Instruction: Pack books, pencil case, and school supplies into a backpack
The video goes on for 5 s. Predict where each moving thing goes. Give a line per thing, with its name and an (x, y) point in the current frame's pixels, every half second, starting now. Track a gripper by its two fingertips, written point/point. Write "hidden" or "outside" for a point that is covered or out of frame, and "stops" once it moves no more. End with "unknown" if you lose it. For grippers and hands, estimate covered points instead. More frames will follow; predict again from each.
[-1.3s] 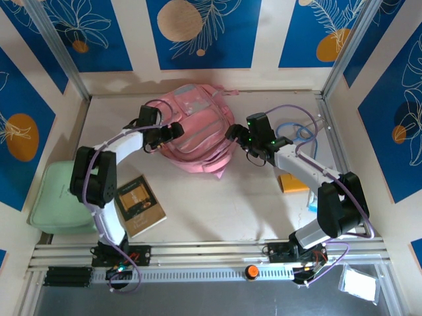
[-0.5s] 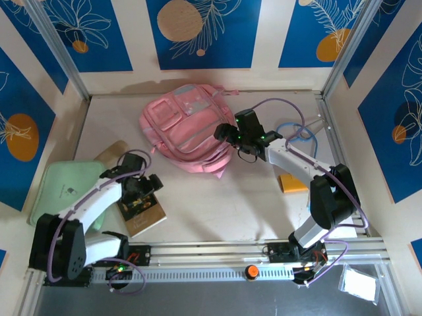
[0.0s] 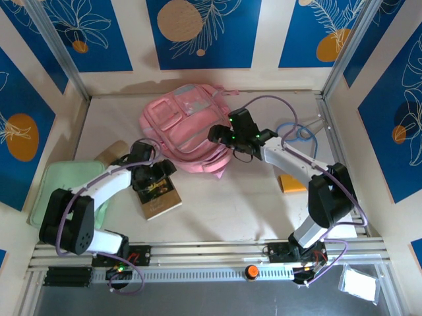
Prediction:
brown and black book: (154, 191) (154, 191) (154, 191) (155, 191) (157, 190) (164, 182) (164, 181) (156, 163) (156, 143) (189, 112) (194, 104)
left gripper: (170, 171)/(171, 174) (162, 176)/(159, 185) (154, 181)/(147, 195) (148, 185)/(138, 203) (150, 183)/(139, 201) (154, 180)/(146, 193) (154, 182)/(150, 189) (146, 165)/(144, 170) (145, 145)/(145, 150) (177, 117)/(175, 122) (184, 109)/(183, 115)
right gripper: (211, 135)/(211, 139) (194, 147)/(195, 152) (177, 159)/(179, 164) (163, 169)/(166, 174) (164, 169)/(166, 174) (167, 165)/(169, 170) (167, 165)/(169, 170) (176, 151)/(178, 158) (188, 138)/(190, 148) (208, 127)/(216, 143) (206, 119)/(208, 139)

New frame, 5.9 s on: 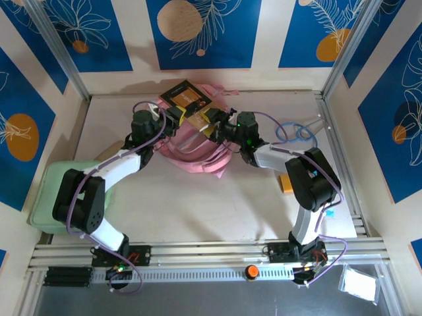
brown and black book: (193, 107) (193, 110) (216, 115) (232, 118) (248, 121) (260, 124) (266, 128) (248, 133) (236, 133) (225, 132) (214, 132)
pink backpack: (191, 128) (191, 128) (191, 128) (191, 128) (191, 128) (191, 129) (193, 134) (194, 135) (195, 135) stops
left gripper: (183, 111)/(182, 117) (184, 118)/(182, 125) (193, 126)/(190, 134) (199, 134)/(196, 139) (205, 141)/(203, 145) (206, 142)/(205, 145) (201, 133)/(200, 136) (201, 130)/(200, 134) (202, 129)/(201, 133) stops
right gripper: (204, 115)/(206, 132) (208, 120)/(210, 127) (228, 121)/(229, 127) (240, 126)/(242, 131) (253, 130)/(255, 135) (263, 134)/(265, 139) (269, 138)/(270, 142) (258, 142)/(260, 146) (247, 141)/(249, 145) (236, 140)/(238, 145) (225, 139)/(227, 144)

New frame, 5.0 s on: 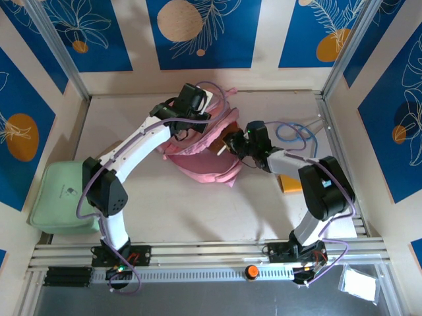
pink backpack: (198, 136) (199, 137) (200, 138) (201, 138) (202, 138) (203, 138) (203, 137) (202, 135) (201, 132) (206, 129) (209, 128)
left gripper: (204, 128)/(202, 131) (205, 127)/(204, 130) (206, 127)/(205, 130) (208, 128)/(206, 131) (192, 135)/(190, 140) (176, 142)/(174, 149) (166, 146)/(164, 154) (164, 147)/(162, 152) (165, 147)/(163, 151) (174, 146)/(172, 150) (180, 145)/(178, 149)
right gripper: (225, 139)/(227, 144) (220, 137)/(222, 142) (220, 133)/(221, 146) (233, 145)/(239, 163) (236, 143)/(241, 158) (239, 141)/(244, 153) (240, 141)/(246, 152) (237, 144)/(245, 154) (236, 141)/(245, 152) (230, 136)/(237, 145) (205, 152)/(209, 160)

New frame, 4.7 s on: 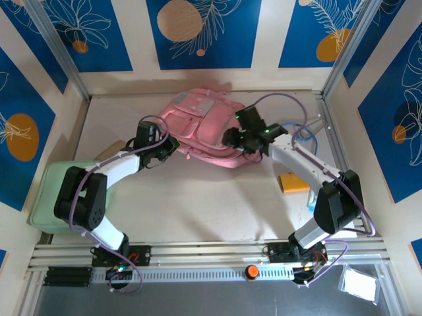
pink backpack: (208, 128) (210, 128) (210, 127) (210, 127) (210, 127) (210, 127) (210, 127) (210, 126) (205, 126) (196, 128) (196, 128)
left gripper: (177, 145)/(175, 149) (181, 145)/(179, 149) (181, 145)/(179, 149) (181, 145)/(179, 149) (181, 145)/(179, 149) (183, 145)/(181, 149) (182, 145)/(180, 149) (179, 145)/(177, 149) (169, 139)/(162, 150) (167, 150)/(160, 166) (172, 147)/(166, 163)
right gripper: (225, 138)/(230, 147) (191, 161)/(194, 169) (188, 154)/(191, 161) (187, 152)/(190, 157) (189, 155)/(191, 159) (215, 161)/(216, 165) (214, 161)/(216, 164) (226, 165)/(227, 168) (219, 162)/(220, 166) (185, 161)/(187, 165) (185, 163)/(187, 167)

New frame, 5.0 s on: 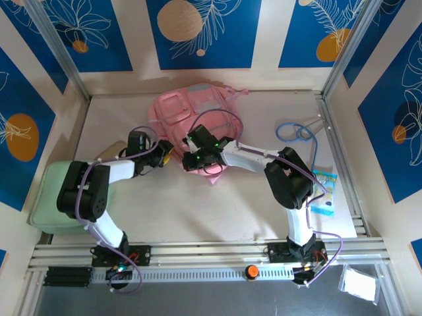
left gripper: (172, 147)/(166, 163) (173, 154)/(171, 159) (173, 155)/(171, 159) (174, 154)/(172, 158) (175, 154)/(173, 158) (174, 153)/(172, 157) (170, 152)/(167, 156) (158, 144)/(152, 158) (162, 147)/(155, 161) (164, 150)/(159, 162) (165, 155)/(162, 162)
right gripper: (185, 163)/(187, 167) (187, 167)/(189, 172) (187, 166)/(189, 170) (195, 167)/(197, 170) (204, 168)/(206, 171) (210, 168)/(212, 170) (211, 166)/(213, 168) (199, 164)/(201, 167) (186, 166)/(188, 170) (180, 168)/(182, 172) (187, 170)/(189, 173)

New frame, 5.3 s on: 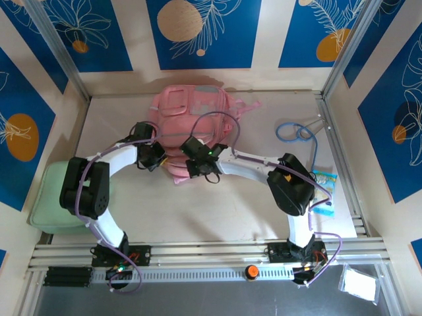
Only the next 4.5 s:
right gripper: (191, 171)/(193, 173) (205, 156)/(213, 165) (209, 147)/(220, 157) (204, 147)/(213, 154) (200, 150)/(208, 156) (196, 154)/(201, 160) (194, 156)/(196, 161) (195, 156)/(197, 159) (193, 156)/(195, 159) (189, 157)/(191, 161)

